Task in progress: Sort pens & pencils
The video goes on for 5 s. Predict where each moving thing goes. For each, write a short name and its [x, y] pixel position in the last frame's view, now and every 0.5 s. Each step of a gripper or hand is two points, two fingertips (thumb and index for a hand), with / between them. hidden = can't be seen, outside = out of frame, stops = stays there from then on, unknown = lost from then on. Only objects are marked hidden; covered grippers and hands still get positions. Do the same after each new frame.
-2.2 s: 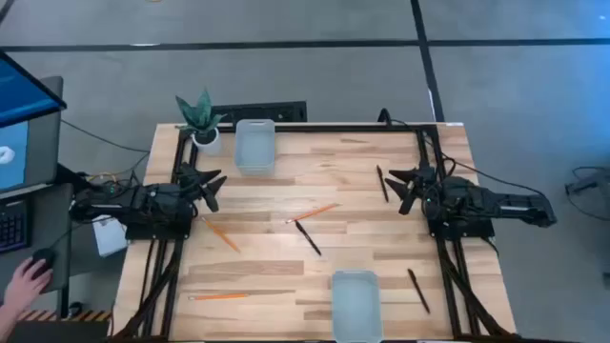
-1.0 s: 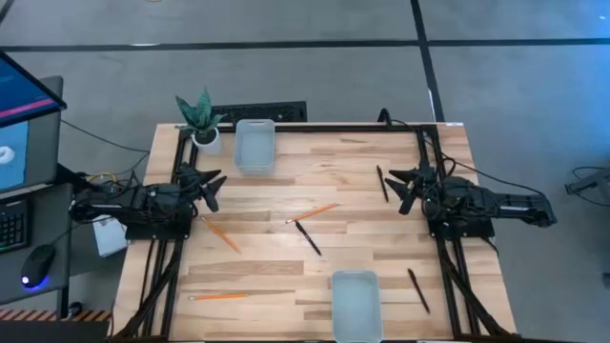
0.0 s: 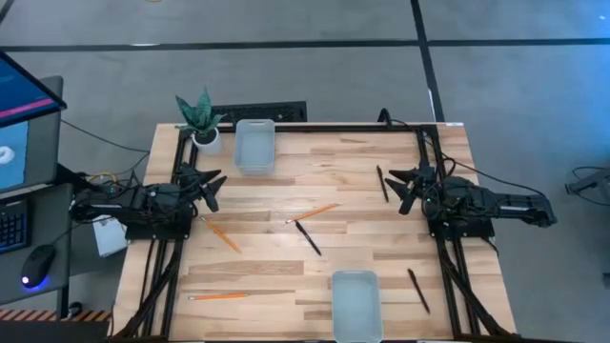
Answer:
robot's right gripper: [385, 179]/[388, 172] [385, 179]/[388, 172] [385, 179]/[388, 172] [388, 172]/[390, 166] [388, 173]/[391, 165] [392, 173]/[393, 163] [377, 193]/[378, 178] [368, 236]/[366, 220] [368, 272]/[367, 257] [362, 277]/[363, 262] [364, 280]/[365, 265]

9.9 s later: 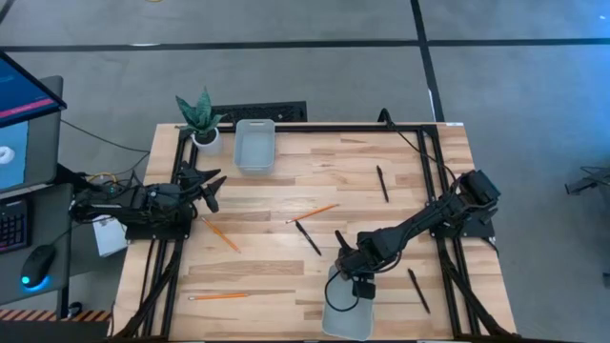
translucent gray plastic bin: [349, 303] [349, 302] [348, 302] [348, 302] [348, 302] [347, 301] [347, 301] [346, 298] [344, 295] [339, 288] [329, 259]
robot's right gripper: [360, 273]/[360, 273] [359, 272]/[359, 272] [354, 273]/[354, 270] [353, 272]/[354, 271] [353, 271]/[353, 271] [353, 271]/[353, 270] [353, 271]/[353, 271] [351, 268]/[351, 268] [351, 265]/[351, 265] [344, 258]/[344, 258] [330, 228]/[330, 228]

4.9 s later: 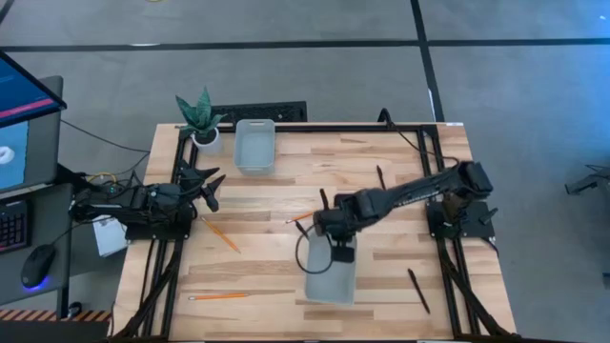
translucent gray plastic bin: [332, 268] [321, 226] [310, 183] [304, 149] [304, 154] [307, 150] [301, 147] stops
hand on the right: outside outside outside outside [339, 335]/[343, 329] [336, 324]/[341, 318] [326, 315]/[330, 308] [322, 314]/[326, 306] stops
robot's right gripper: [335, 235]/[335, 235] [319, 193]/[319, 193] [311, 152]/[311, 152] [312, 119]/[312, 119] [310, 128]/[310, 128] [311, 127]/[311, 127] [305, 127]/[305, 127] stops

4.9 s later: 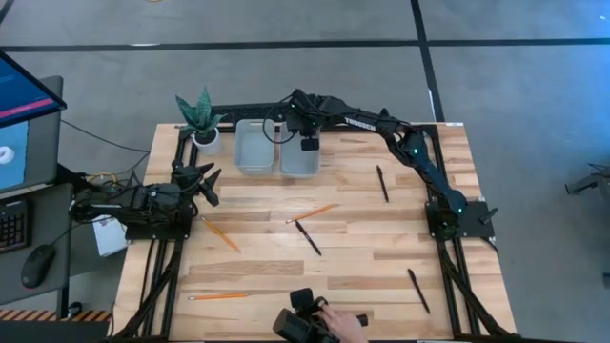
hand on the right: [318, 314]/[322, 305] [316, 314]/[320, 304] [316, 315]/[320, 305] [315, 314]/[319, 303] [316, 313]/[319, 301] [320, 312]/[325, 300] [325, 313]/[332, 301] [330, 316]/[337, 304] [333, 318]/[340, 306] [329, 322]/[335, 307] outside
robot's right gripper: [301, 129]/[301, 125] [301, 129]/[301, 125] [300, 129]/[300, 125] [300, 130]/[300, 124] [301, 132]/[299, 121] [303, 131]/[304, 121] [307, 130]/[309, 120] [310, 131]/[312, 120] [313, 132]/[316, 122] [307, 122]/[310, 112] [302, 113]/[308, 101]

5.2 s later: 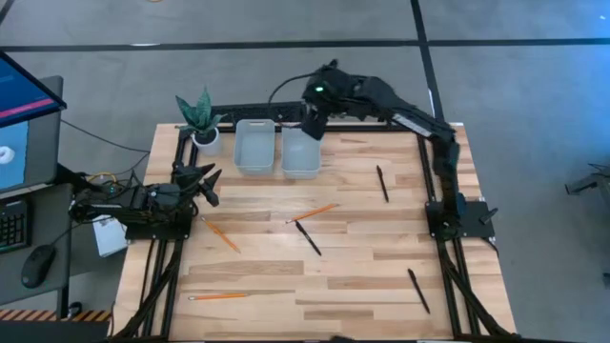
robot's right gripper: [311, 112]/[317, 100] [361, 114]/[369, 102] [397, 105]/[407, 95] [408, 105]/[418, 95] [413, 125]/[424, 118] [401, 147]/[412, 142] [365, 174]/[371, 166] [360, 180]/[367, 172] [359, 182]/[364, 173] [359, 178]/[366, 169] [361, 189]/[365, 180]

